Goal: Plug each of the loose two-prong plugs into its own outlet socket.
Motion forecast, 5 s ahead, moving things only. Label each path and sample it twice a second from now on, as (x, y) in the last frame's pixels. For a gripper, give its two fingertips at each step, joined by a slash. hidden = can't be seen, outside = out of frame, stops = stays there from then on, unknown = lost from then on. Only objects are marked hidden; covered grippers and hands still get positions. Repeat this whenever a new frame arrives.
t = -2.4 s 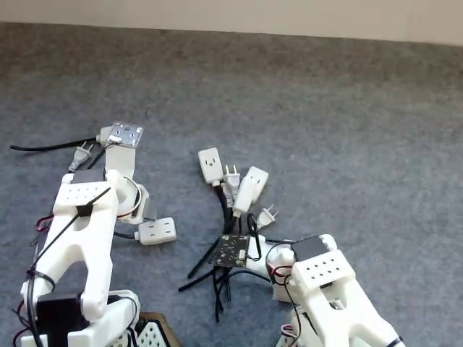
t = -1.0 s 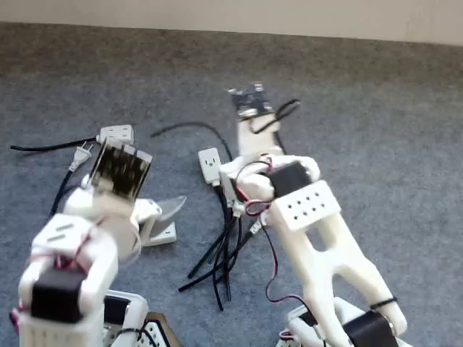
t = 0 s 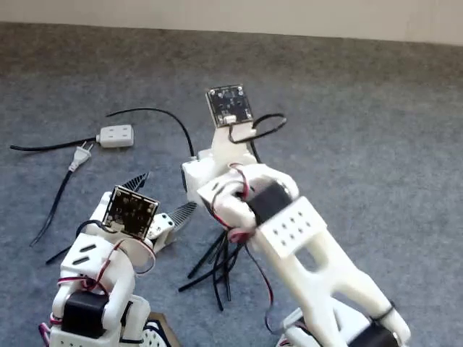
white two-prong plug: (198, 183) (197, 193) (205, 205) (218, 246) (228, 257) (238, 267) (245, 274) (245, 274) hidden hidden (256, 268)
left gripper: (150, 172)/(197, 204) (146, 173)/(195, 204) (144, 171)/(194, 200) (141, 174)/(190, 198) (131, 181)/(181, 199) (121, 187)/(172, 200) (114, 191)/(166, 200) stops
right gripper: (195, 188)/(205, 181) (200, 201)/(211, 191) (213, 210)/(227, 196) (243, 232)/(264, 213) (262, 241)/(283, 222) (281, 251)/(302, 230) (284, 258)/(298, 232) (265, 272)/(266, 239) (256, 290)/(251, 263) (251, 289)/(250, 270) (258, 276)/(265, 265)

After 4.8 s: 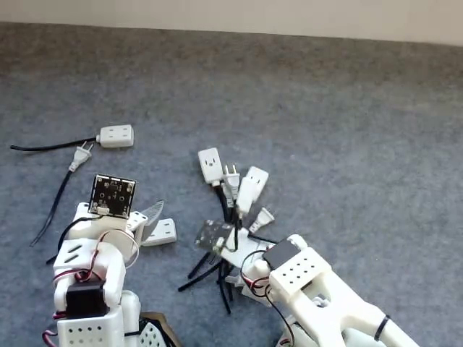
white two-prong plug: (243, 278) (274, 252) (276, 250) (276, 248) (224, 234) (207, 231) (203, 231) (201, 228) (203, 222) (203, 217) (204, 217)
left gripper: (112, 191)/(163, 200) (112, 192)/(163, 201) (112, 192)/(163, 201) (108, 192)/(160, 202) (106, 188)/(159, 200) (120, 189)/(171, 205) (138, 191)/(186, 212) (147, 193)/(195, 214) (144, 192)/(194, 209) (144, 192)/(194, 208) (146, 194)/(194, 214)
right gripper: (247, 287)/(252, 275) (275, 260)/(283, 249) (277, 258)/(285, 248) (277, 256)/(285, 246) (224, 241)/(233, 232) (208, 238)/(217, 229) (204, 238)/(213, 229) (203, 236)/(211, 227) (205, 230)/(214, 221) (206, 225)/(215, 216) (207, 225)/(215, 215)

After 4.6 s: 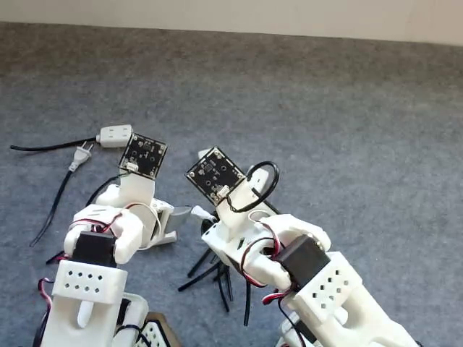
white two-prong plug: (203, 215) (204, 217) (210, 217) (195, 212) (185, 208) (169, 224) stops
left gripper: (144, 192)/(194, 208) (146, 195)/(194, 216) (40, 175)/(93, 170) outside outside outside outside outside outside outside outside
right gripper: (206, 224)/(215, 215) (207, 225)/(215, 215) (211, 224)/(219, 215) (197, 220)/(206, 210) (184, 215)/(194, 207) (165, 230)/(176, 224) stops

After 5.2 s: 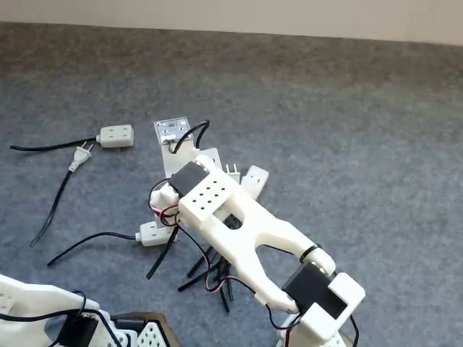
white two-prong plug: (172, 223) (175, 221) (181, 222) (171, 238) (174, 247) (181, 254) (188, 260) (186, 255) (163, 242) (62, 199) (1, 173)
white outlet socket: (157, 232) (158, 232) (165, 231) (160, 240) (160, 245) (164, 248) (167, 252) (164, 247) (162, 244) hidden hidden
left gripper: outside outside outside outside outside outside (116, 177)/(143, 215) (137, 208)/(156, 237) (154, 233)/(167, 255) outside outside
right gripper: (168, 228)/(179, 223) (171, 225)/(182, 220) (177, 227)/(188, 222) (166, 243)/(176, 236) (201, 243)/(215, 237) (249, 239)/(269, 233) (297, 235)/(322, 230) (297, 254)/(320, 248) (296, 269)/(318, 263) stops

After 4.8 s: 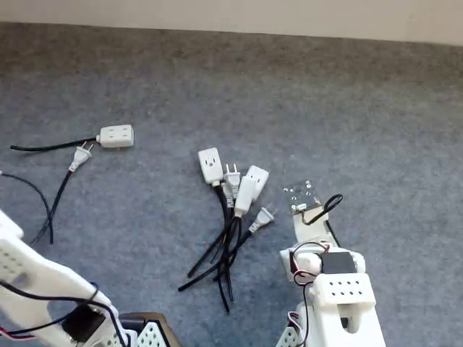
white outlet socket: (116, 137) (116, 137) (116, 137) (116, 137) (116, 137) (116, 137) (118, 132) (128, 150) (142, 216) (153, 268) (153, 268)
white two-prong plug: (81, 157) (81, 158) (81, 158) (81, 158) (81, 158) (81, 158) (81, 162) (82, 168) stops
left gripper: outside outside outside outside outside (109, 125)/(121, 159) (116, 121)/(125, 147) (125, 139)/(133, 162) (140, 204)/(146, 229) (152, 254)/(156, 282) (110, 213)/(120, 238)

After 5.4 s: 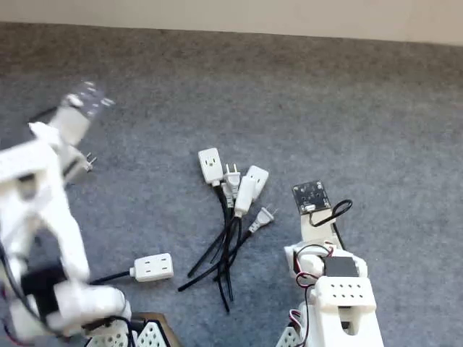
white two-prong plug: (82, 168) (82, 168) (76, 149) (166, 177) (233, 237) (264, 268) stops
left gripper: (58, 163)/(74, 185) (63, 165)/(75, 187) (66, 149)/(73, 160) (154, 174)/(158, 186) (223, 234)/(224, 246) (211, 235)/(218, 246) (130, 184)/(151, 192) (92, 221)/(113, 227) (78, 238)/(97, 241) stops
right gripper: (299, 267)/(320, 262) (299, 267)/(320, 262) (299, 267)/(320, 262) (312, 267)/(334, 264) (334, 274)/(356, 276) (338, 274)/(359, 276) (324, 267)/(345, 264) (284, 272)/(298, 254) (268, 275)/(276, 247) (264, 284)/(264, 251) (263, 285)/(258, 254)

